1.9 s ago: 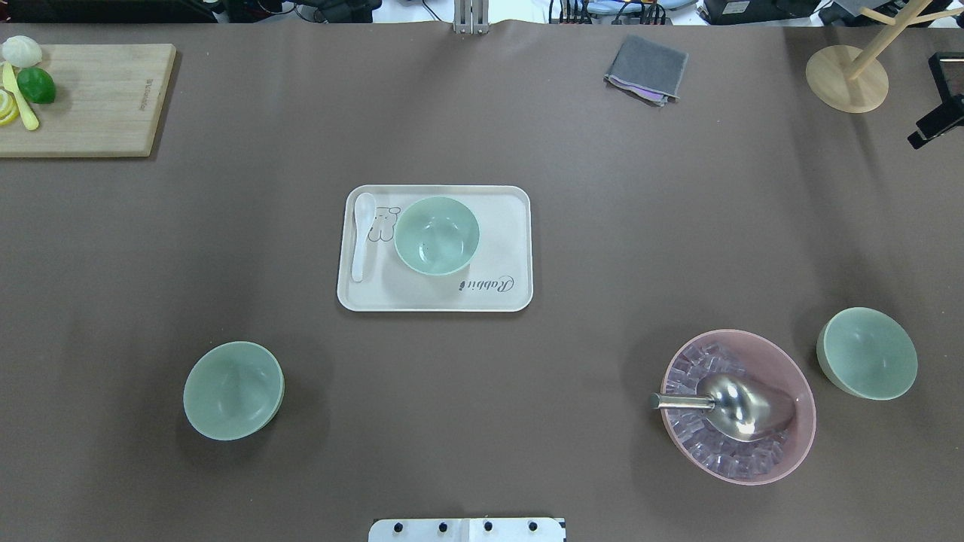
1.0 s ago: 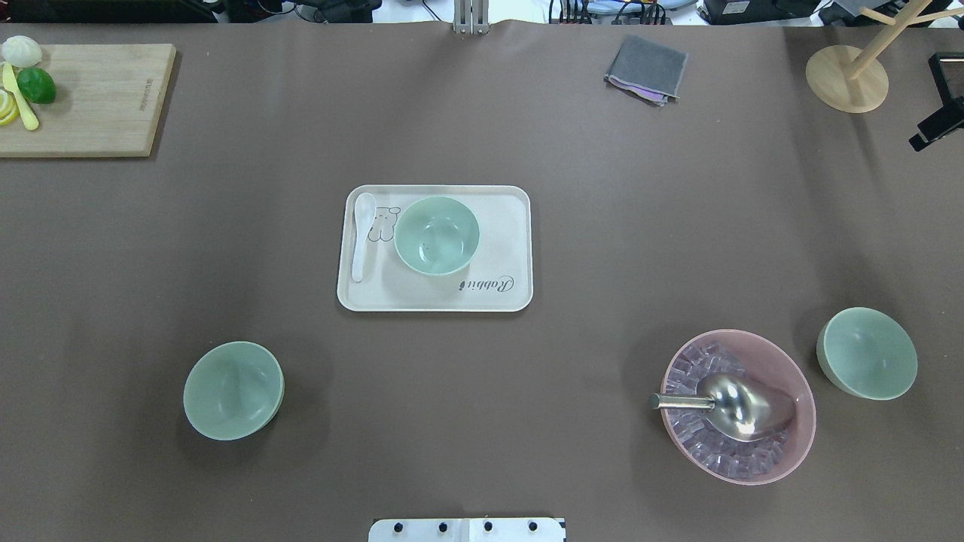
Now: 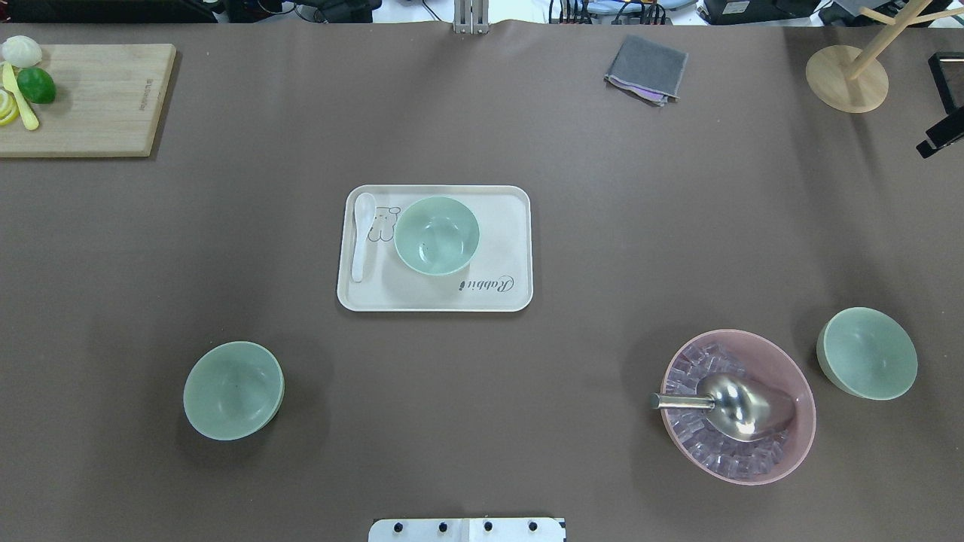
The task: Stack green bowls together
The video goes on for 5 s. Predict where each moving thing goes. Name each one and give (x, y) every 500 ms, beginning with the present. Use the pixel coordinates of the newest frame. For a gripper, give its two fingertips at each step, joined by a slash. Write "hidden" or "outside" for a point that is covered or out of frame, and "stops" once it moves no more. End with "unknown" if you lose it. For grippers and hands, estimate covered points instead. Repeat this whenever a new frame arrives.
green bowl: (868, 354) (868, 354) (868, 354) (868, 354) (868, 354) (868, 354) (863, 347) (832, 302) (750, 198) (654, 178) (545, 222)
robot's left gripper: outside outside outside outside/(26, 199) (41, 217)/(98, 210) (52, 218)/(109, 211) (53, 218)/(110, 211) (87, 242)/(146, 232) (155, 312)/(213, 304) (174, 372)/(226, 370) (190, 387)/(218, 386)
robot's right gripper: (923, 152)/outside (924, 158)/outside (900, 160)/(951, 149) (878, 238)/(927, 229) (886, 314)/(928, 299) (891, 338)/(927, 319) (891, 340)/(905, 333) (858, 288)/(860, 288) (786, 188)/(789, 187) (690, 178)/(693, 177) (580, 224)/(583, 224)

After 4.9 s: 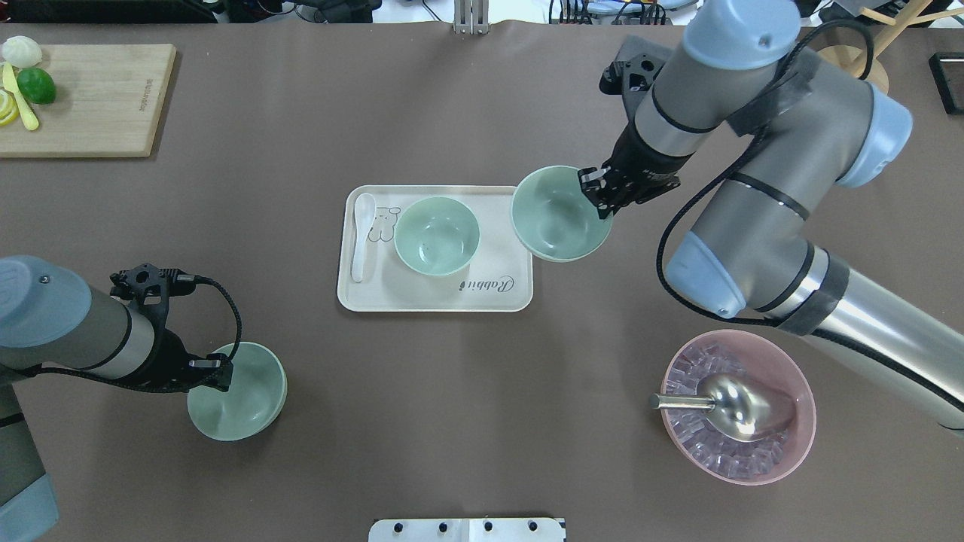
green bowl: (560, 214) (503, 244) (471, 251) (446, 244) (437, 233) (444, 233) (451, 233) stops
green bowl: (236, 391) (245, 393) (249, 389) (252, 388) (258, 381) (271, 363) (283, 345) (359, 270) (413, 226) (442, 207) (447, 221)
robot's left gripper: (185, 385)/(223, 384) (188, 386)/(214, 386) (180, 387)/(217, 385) (202, 390)/(204, 390) (203, 390)/(205, 390) (205, 389)/(206, 389) (230, 362)/(232, 362) (305, 275)/(307, 274) (369, 230)/(371, 230) (392, 213)/(394, 212) (379, 210)/(409, 204)
robot's right gripper: (603, 213)/(606, 213) (544, 245)/(547, 245) (517, 260)/(519, 260) (485, 248)/(487, 248) (473, 234)/(476, 234) (479, 212)/(498, 213) (521, 190)/(577, 196) (629, 162)/(684, 169) (758, 163)/(810, 161) (819, 171)/(870, 165) (832, 170)/(884, 165)

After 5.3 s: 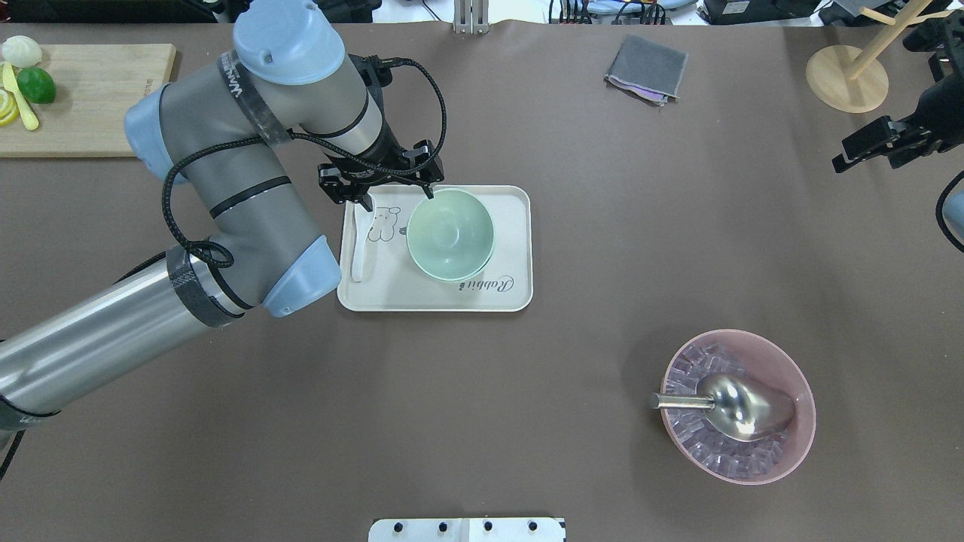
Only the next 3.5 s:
robot's left gripper: (372, 204)/(421, 194) (329, 168)/(391, 158) (122, 128)/(188, 143) outside outside outside outside outside
robot's right gripper: (837, 167)/(890, 163) (886, 160)/(939, 151) outside outside outside outside outside outside

